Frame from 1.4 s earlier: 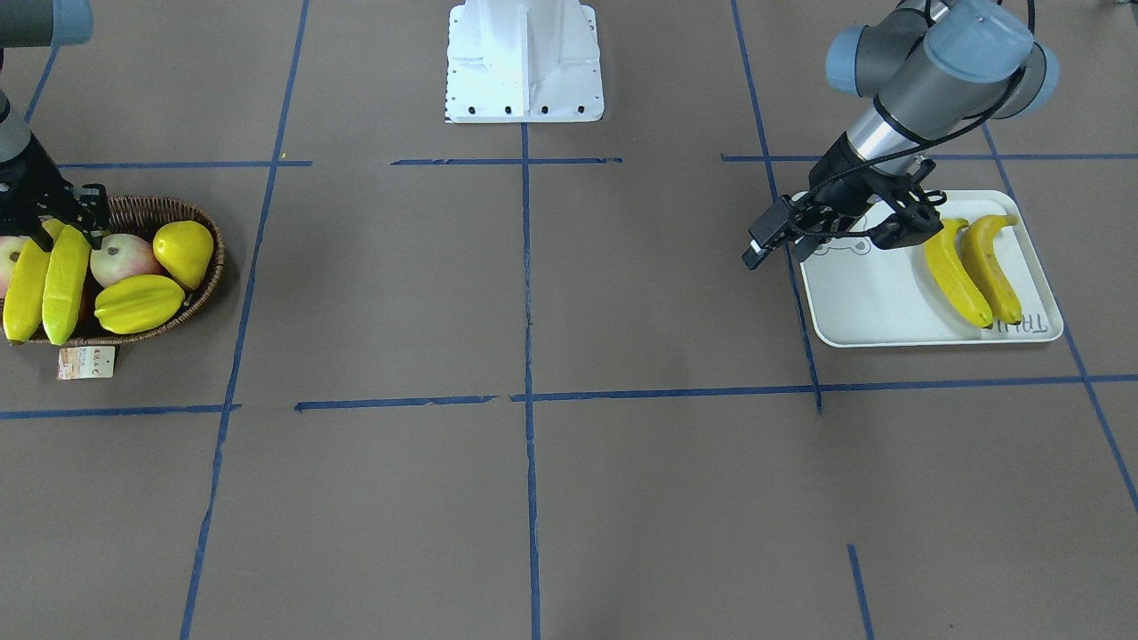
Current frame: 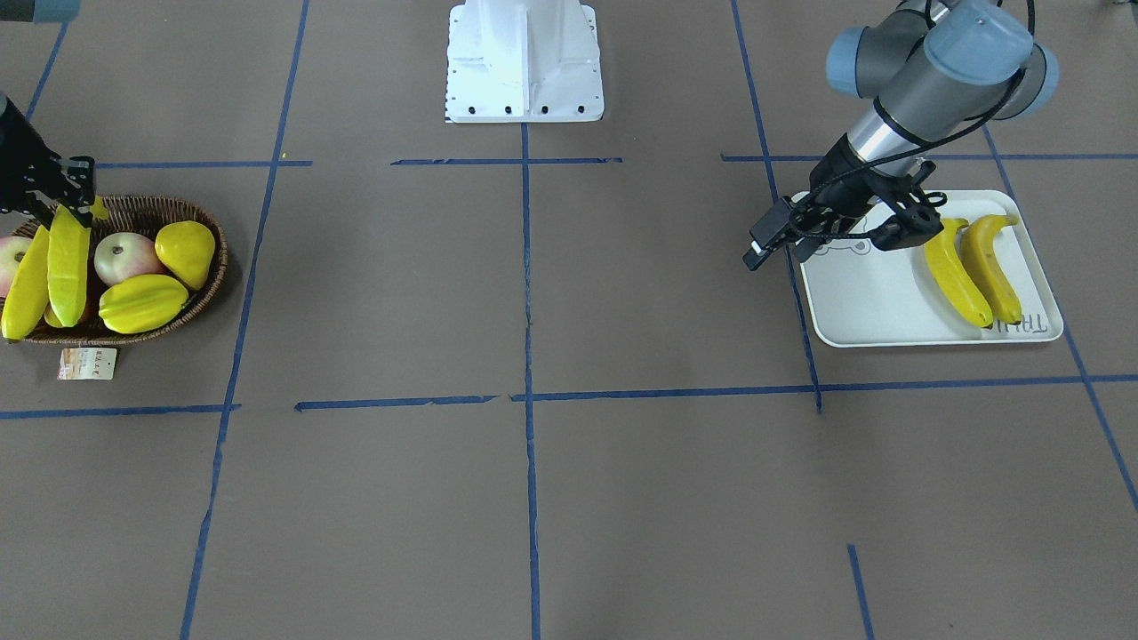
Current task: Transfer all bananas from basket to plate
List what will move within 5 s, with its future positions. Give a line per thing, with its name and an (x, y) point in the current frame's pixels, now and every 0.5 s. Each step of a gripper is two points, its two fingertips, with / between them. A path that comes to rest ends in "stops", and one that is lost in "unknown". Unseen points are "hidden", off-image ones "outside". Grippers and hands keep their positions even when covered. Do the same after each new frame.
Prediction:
bright yellow banana: (68, 263) (173, 235) (279, 207) (372, 180) (451, 154) (514, 133) (516, 132) (517, 132) (541, 155) (598, 181) (745, 214)
robot's left gripper: (793, 258)/(748, 265) (789, 258)/(743, 264) (714, 240)/(668, 240) (609, 196)/(570, 183) (558, 177)/(520, 159) (539, 172)/(500, 156) (530, 164)/(493, 149) (512, 158)/(497, 151) (517, 163)/(502, 157) (590, 224)/(574, 222) (777, 284)/(759, 286)
robot's right gripper: (88, 224)/(58, 227) (106, 185)/(78, 194) (232, 160)/(208, 171) (422, 136)/(400, 149) (495, 103)/(475, 118) (523, 88)/(502, 104) (525, 87)/(504, 104) (526, 87)/(504, 104) (535, 63)/(483, 106) (519, 70)/(464, 112) (450, 120)/(388, 147)

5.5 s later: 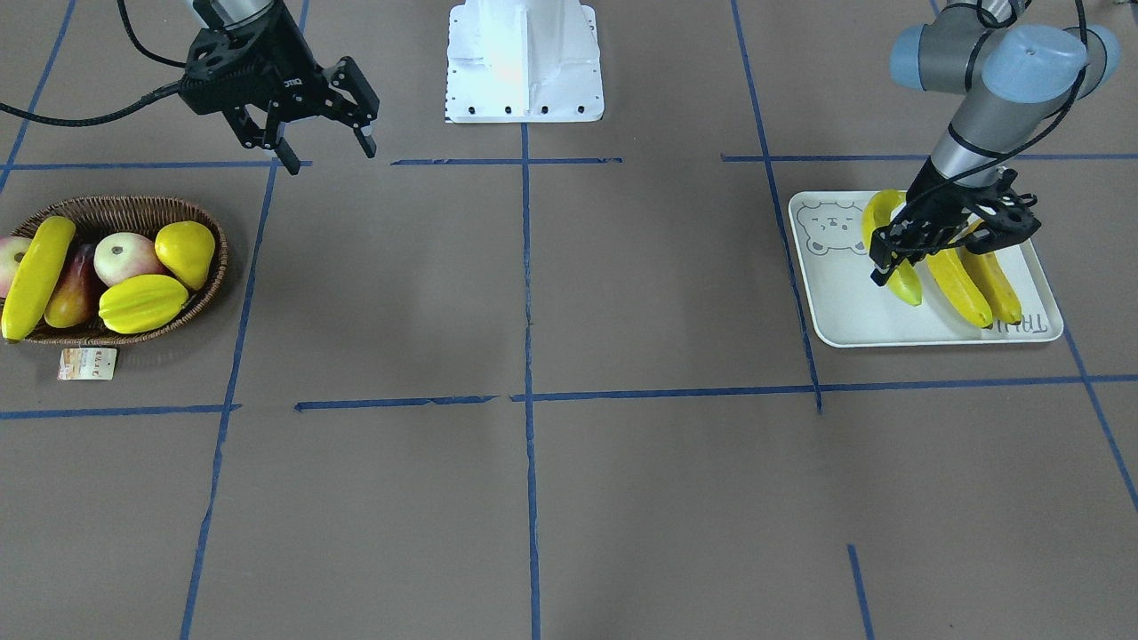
bright yellow banana: (891, 247) (896, 254) (901, 261) (906, 268) stops
golden yellow banana: (36, 277) (36, 277) (36, 277) (36, 277) (36, 277) (36, 277) (36, 277) (36, 277) (33, 274) (28, 265) (22, 255)
robot's left gripper: (890, 277)/(872, 281) (912, 275)/(894, 281) (923, 266)/(874, 279) (886, 250)/(838, 259) (860, 247)/(815, 257) (855, 247)/(810, 257) (853, 248)/(807, 257) (848, 249)/(802, 259) stops
robot's right gripper: (373, 154)/(303, 170) (292, 178)/(219, 190) (228, 189)/(151, 198) (164, 192)/(84, 198) (88, 228)/(1, 225) (68, 246)/outside (70, 249)/outside (81, 248)/(1, 244) (81, 248)/(7, 244) (73, 250)/(24, 248) (69, 244)/(31, 242)

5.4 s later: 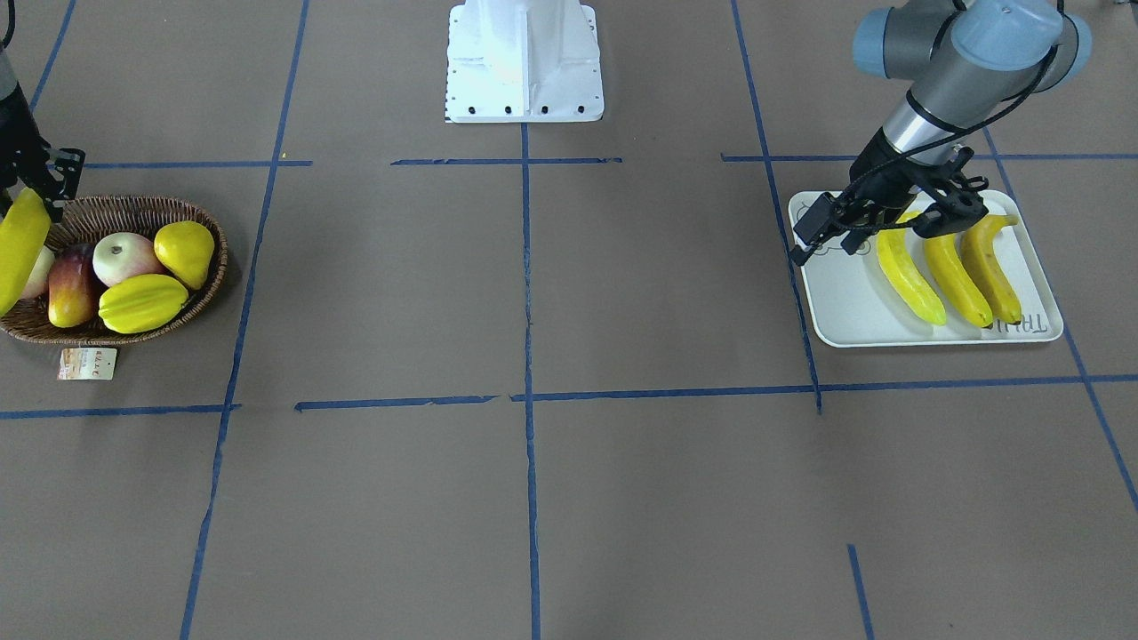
golden yellow banana: (18, 249) (182, 226) (347, 203) (484, 183) (497, 171) (511, 160) (542, 164) (606, 193) (670, 223) (733, 244) (795, 258)
robot's left gripper: (842, 251)/(795, 261) (828, 252)/(782, 261) (734, 235)/(690, 243) (611, 198)/(570, 195) (560, 184)/(516, 178) (536, 163)/(490, 154) (520, 163)/(492, 156) (519, 166)/(499, 160) (606, 223)/(588, 222) (796, 275)/(778, 279) (866, 273)/(848, 279)
robot's right gripper: (59, 219)/(18, 218) (222, 210)/(186, 215) (409, 175)/(380, 186) (517, 130)/(493, 147) (541, 107)/(519, 126) (543, 106)/(520, 125) (543, 103)/(518, 125) (546, 82)/(497, 125) (493, 100)/(443, 140) (393, 143)/(342, 177) (356, 161)/(304, 191)

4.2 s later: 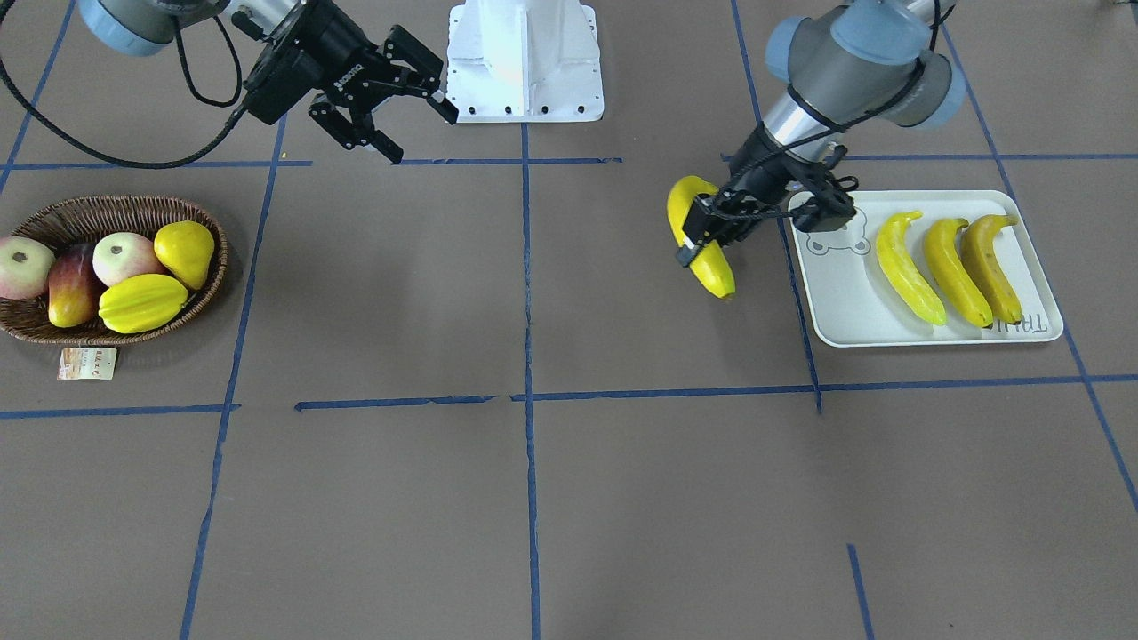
golden yellow banana: (699, 236) (761, 250) (824, 264) (857, 272) stops
robot's left gripper: (697, 259)/(680, 260) (846, 274)/(828, 279) (868, 274)/(850, 280) (884, 257)/(839, 268) (1017, 252)/(966, 252) outside outside outside stops
robot's right gripper: (453, 122)/(402, 159) (364, 154)/(312, 185) (354, 163)/(302, 192) (309, 181)/(252, 208) (159, 229)/(79, 252) outside outside outside outside stops

